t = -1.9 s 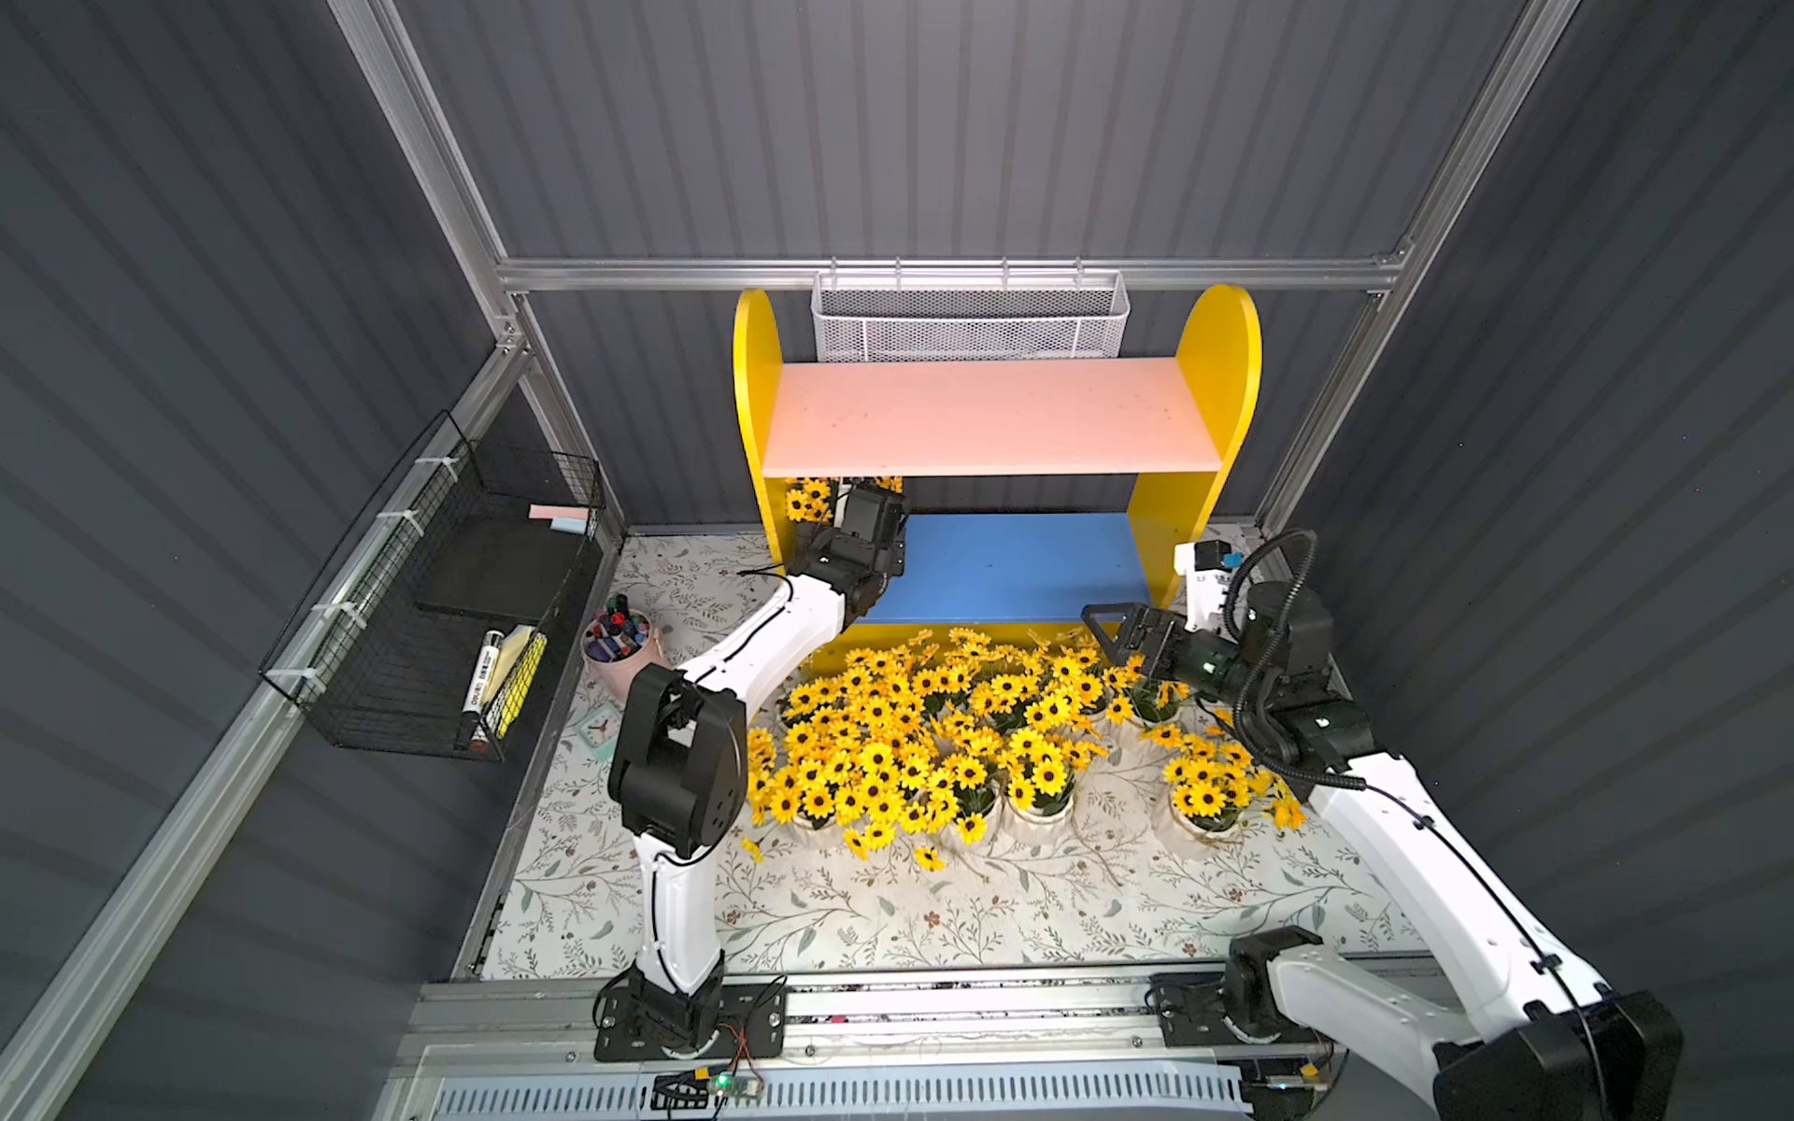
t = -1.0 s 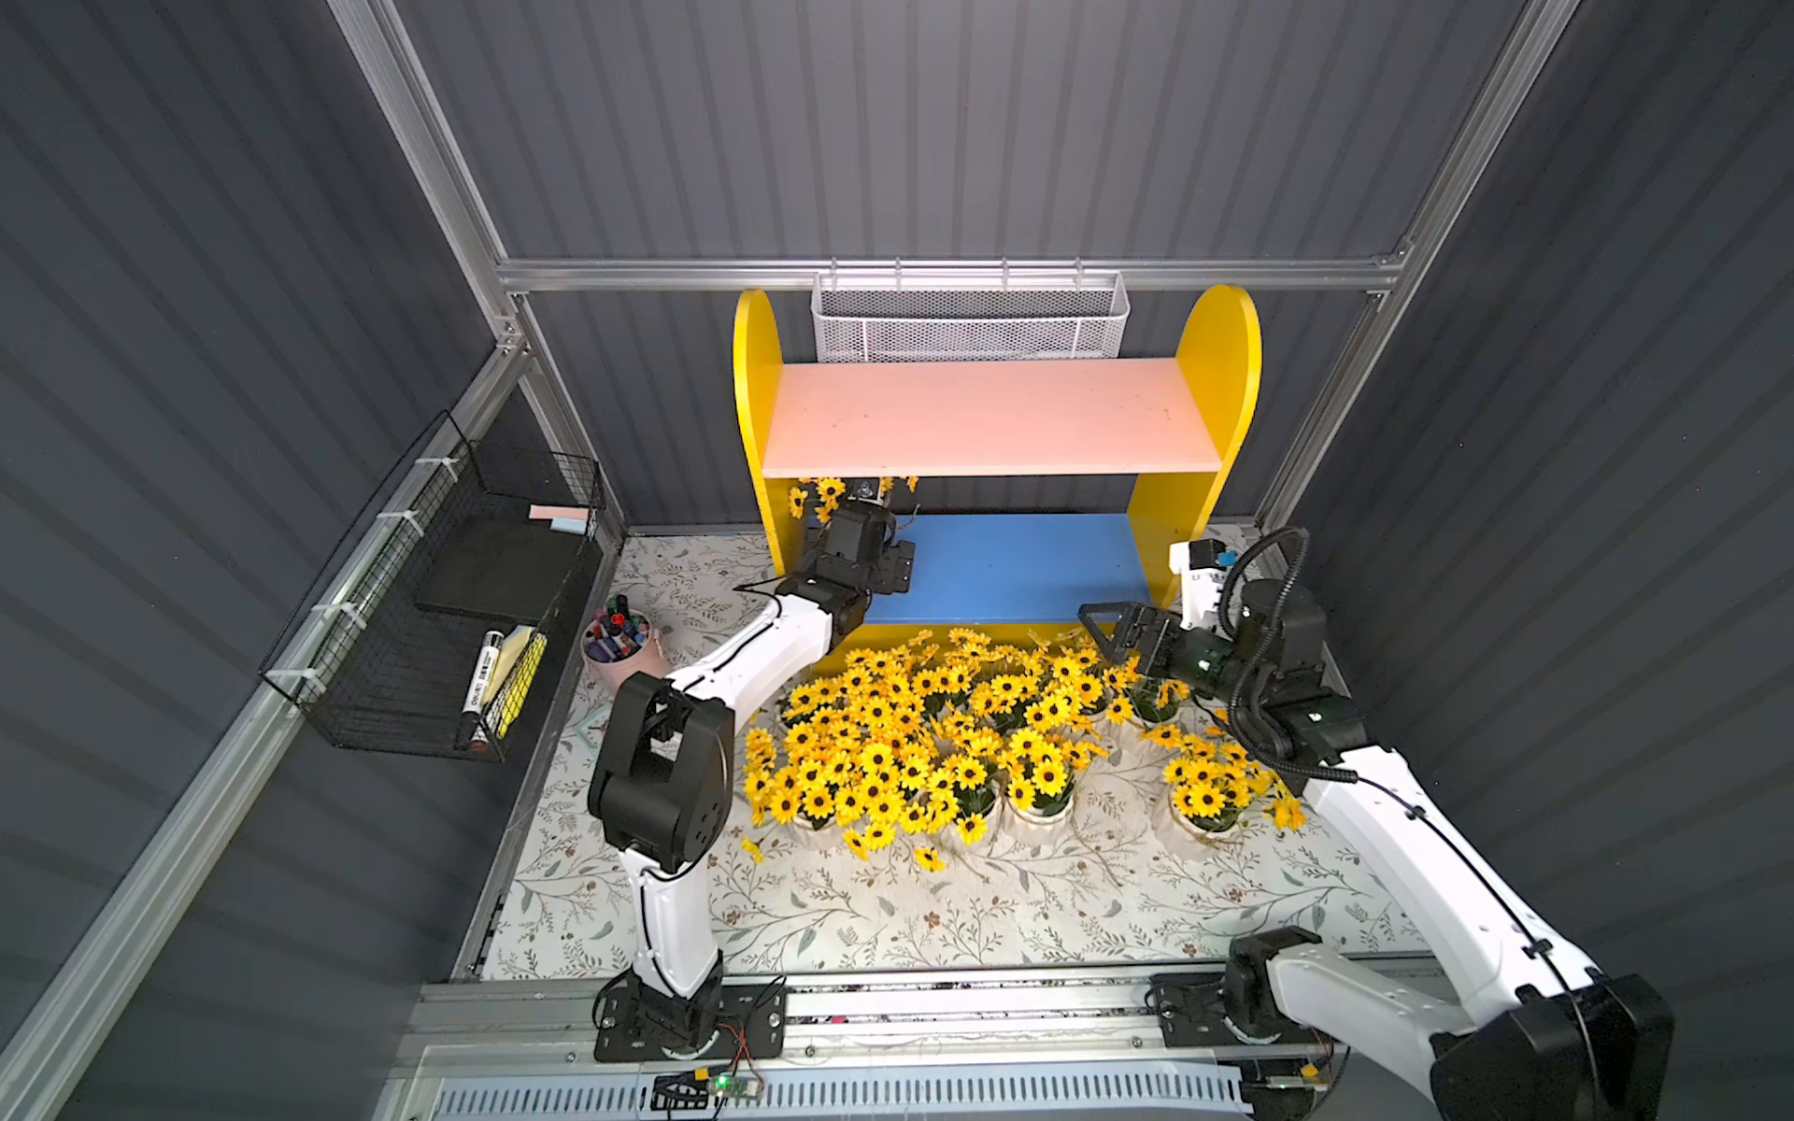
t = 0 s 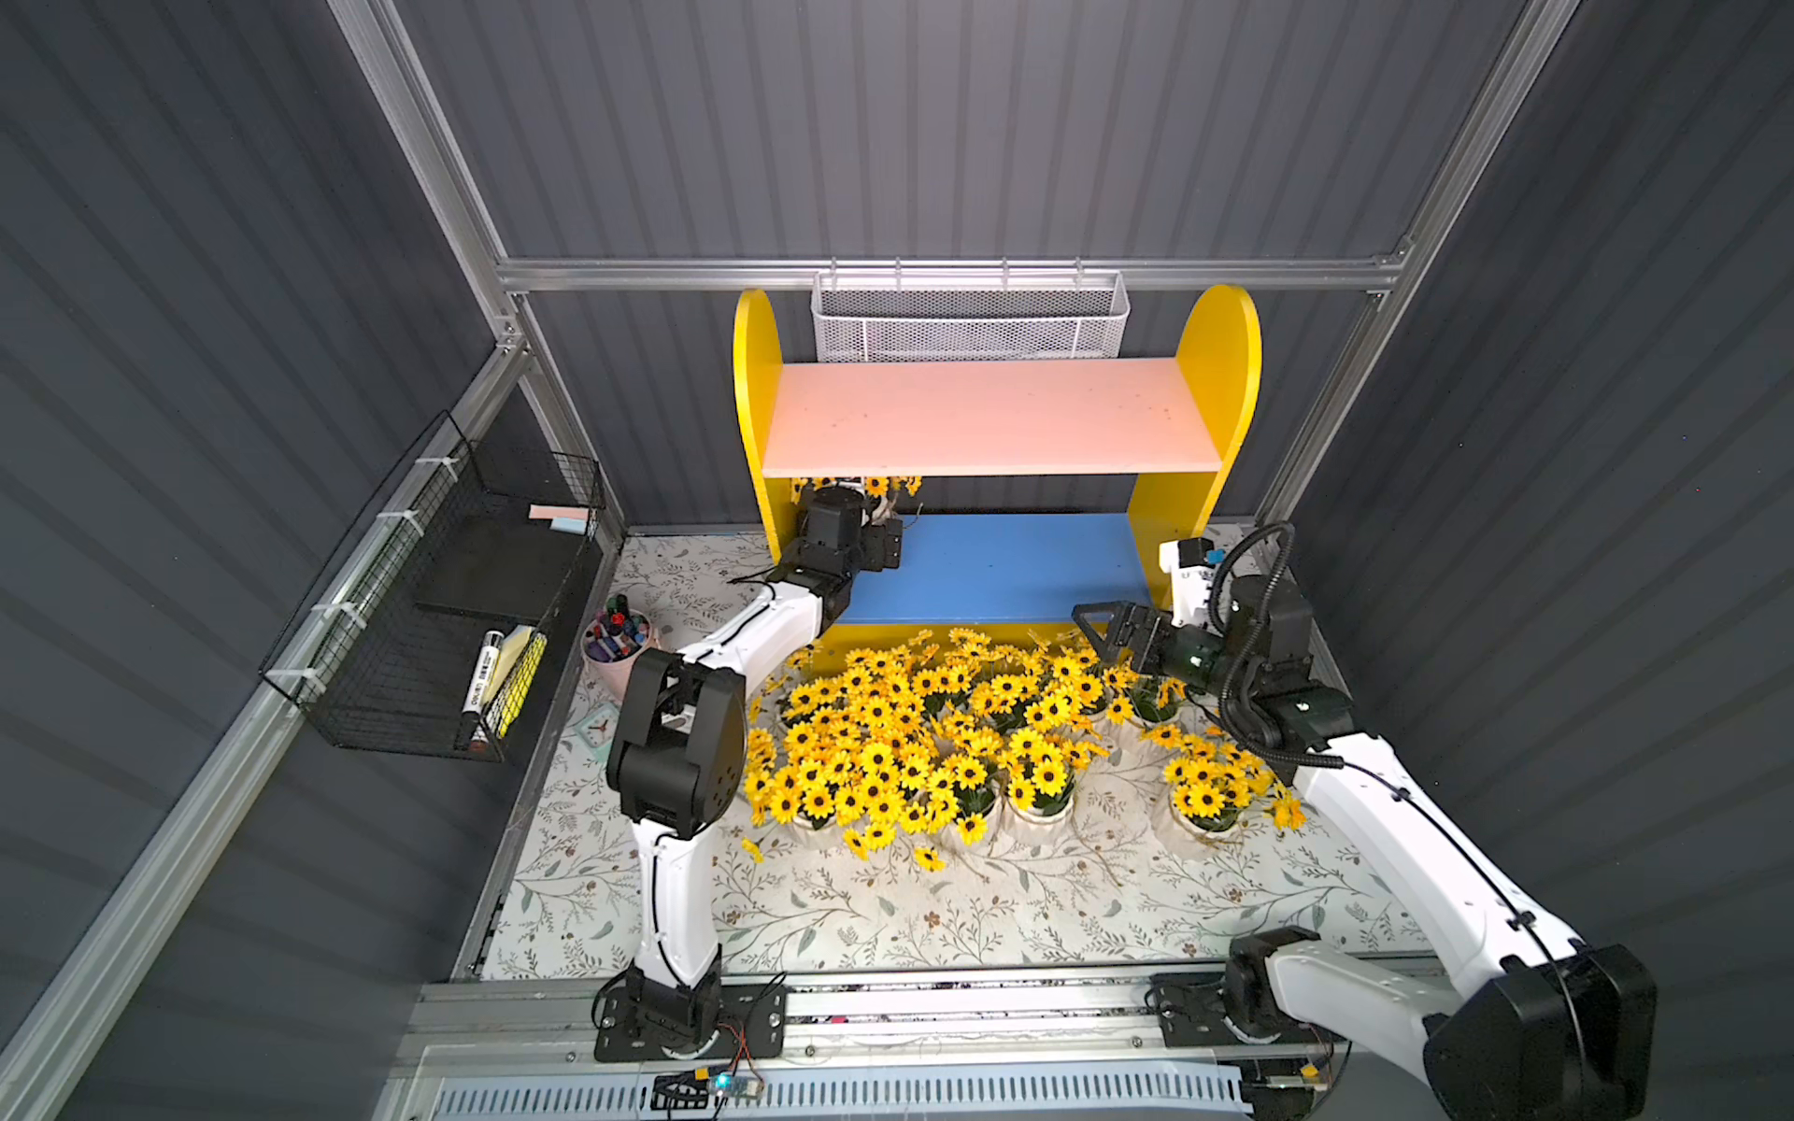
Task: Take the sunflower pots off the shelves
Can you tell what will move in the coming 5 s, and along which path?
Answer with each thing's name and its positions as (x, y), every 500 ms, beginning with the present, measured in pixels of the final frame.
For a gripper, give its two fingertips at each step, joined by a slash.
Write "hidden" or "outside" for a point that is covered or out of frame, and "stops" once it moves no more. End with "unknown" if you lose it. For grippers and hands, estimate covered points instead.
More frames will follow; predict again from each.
sunflower pot: (858, 507) (863, 507) (873, 509) (884, 511) (919, 527) (1021, 599) (1151, 827) (1152, 875) (1141, 866) (1130, 849) (1130, 849)
robot's left gripper: (828, 517)/(892, 524) (829, 504)/(893, 508) (831, 499)/(892, 503) (837, 501)/(897, 508) (898, 538)/(958, 558) (982, 583)/(1044, 627) (1131, 789)/(1180, 880) (1123, 847)/(1168, 924) (1111, 824)/(1162, 894) (1105, 821)/(1151, 898) (1088, 828)/(1126, 912)
robot's right gripper: (1076, 609)/(1120, 614) (1068, 608)/(1111, 612) (1067, 608)/(1111, 612) (1075, 605)/(1120, 608) (1116, 599)/(1163, 609) (1147, 615)/(1195, 632) (1213, 630)/(1259, 661) (1222, 634)/(1262, 667) (1215, 635)/(1253, 668) stops

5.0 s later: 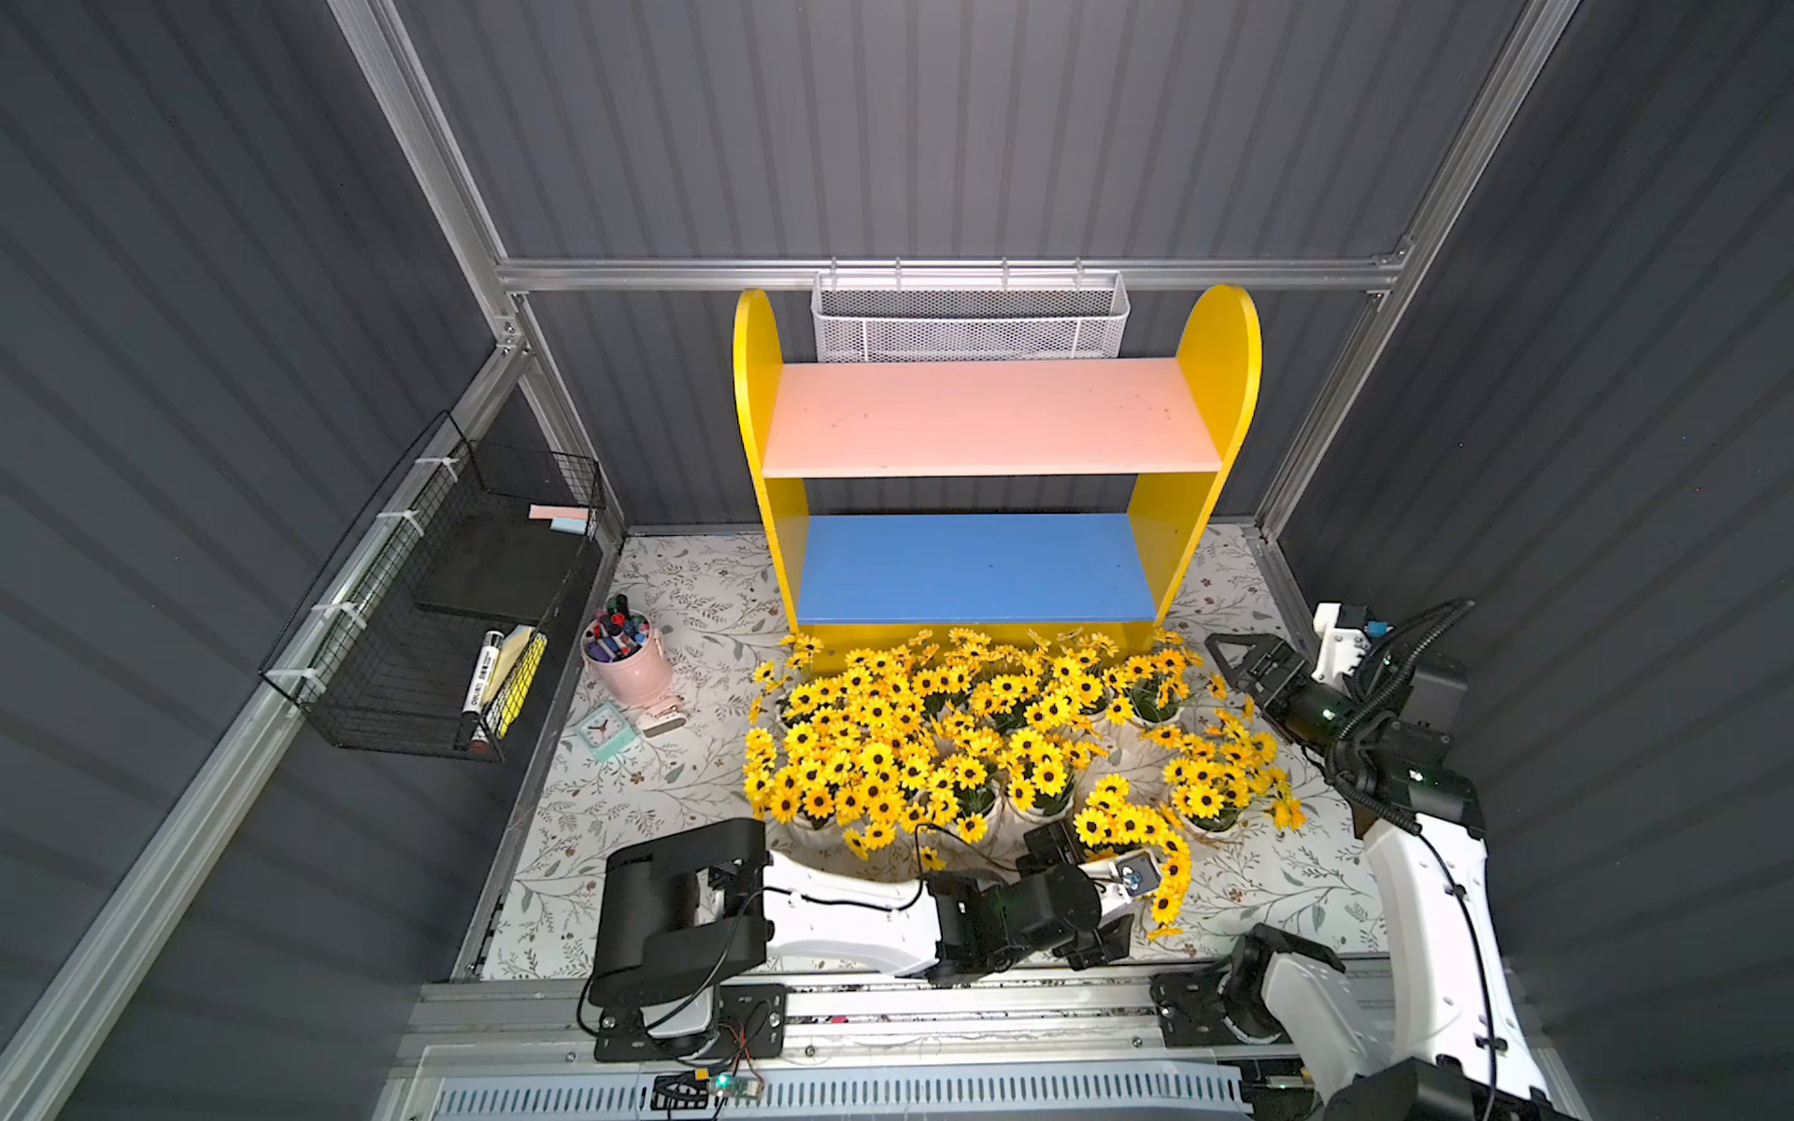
sunflower pot: (1130, 849) (1130, 849) (1129, 846) (1125, 830) (1126, 810) stops
robot's left gripper: (1088, 828)/(1126, 912) (1032, 856)/(1070, 932) (1103, 952)/(1104, 955) (1110, 886)/(1111, 888) (1105, 873)/(1106, 875) (1016, 803)/(1067, 888) (826, 672)/(897, 739) (720, 622)/(796, 649) (670, 711)/(740, 704) (693, 716)/(761, 715) (696, 701)/(763, 701)
robot's right gripper: (1209, 639)/(1244, 672) (1206, 649)/(1241, 685) (1230, 667)/(1254, 691) (1316, 733)/(1316, 734) (1233, 795)/(1233, 796) (1226, 756)/(1241, 778) (1289, 614)/(1355, 653) (1280, 628)/(1344, 654) (1246, 652)/(1303, 672) (1190, 666)/(1241, 679) (1160, 670)/(1221, 675)

